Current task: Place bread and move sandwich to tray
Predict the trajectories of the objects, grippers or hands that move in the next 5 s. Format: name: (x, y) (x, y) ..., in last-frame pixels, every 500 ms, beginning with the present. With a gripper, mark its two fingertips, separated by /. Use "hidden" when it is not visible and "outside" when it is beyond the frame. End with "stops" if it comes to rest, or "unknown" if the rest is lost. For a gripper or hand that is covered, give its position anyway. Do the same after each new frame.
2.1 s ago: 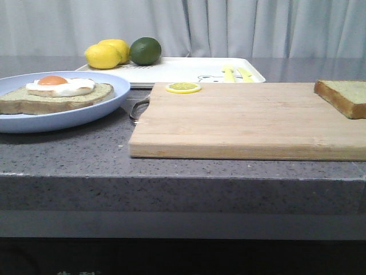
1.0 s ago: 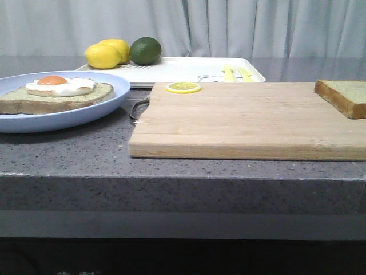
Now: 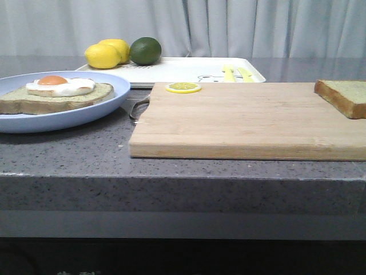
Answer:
plain bread slice: (353, 99) (353, 99) (353, 99) (353, 99) (353, 99) (353, 99) (351, 98) (344, 97) (346, 67) hidden hidden

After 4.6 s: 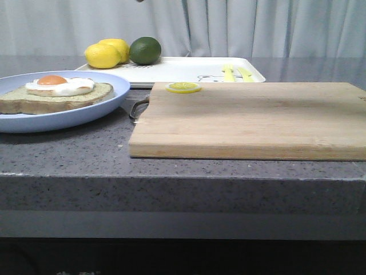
plain bread slice: hidden hidden (28, 19) (35, 37) (43, 55) (50, 73) stops
robot's right gripper: outside outside outside (88, 28)/(91, 34) (87, 28)/(94, 44) (96, 31)/(118, 58) outside outside outside outside outside

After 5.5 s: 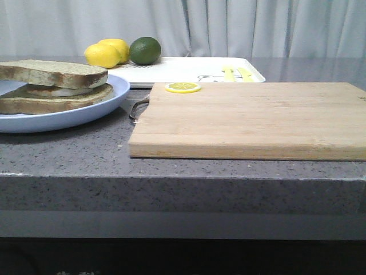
plain bread slice: (51, 73) (52, 73) (54, 71) (69, 50) (107, 13) (120, 26) (133, 39) (144, 49) stops
blue plate: (53, 103) (54, 102) (55, 99) (69, 78) (106, 40) (118, 50) (131, 61) (141, 69) stops
bread slice with fried egg: (55, 96) (56, 96) (58, 93) (72, 73) (112, 34) (124, 44) (136, 54) (145, 62) stops
robot's left gripper: outside outside outside outside (66, 31)/(67, 29) (91, 60)/(92, 58) (87, 63)/(99, 50) (51, 11)/outside outside outside outside

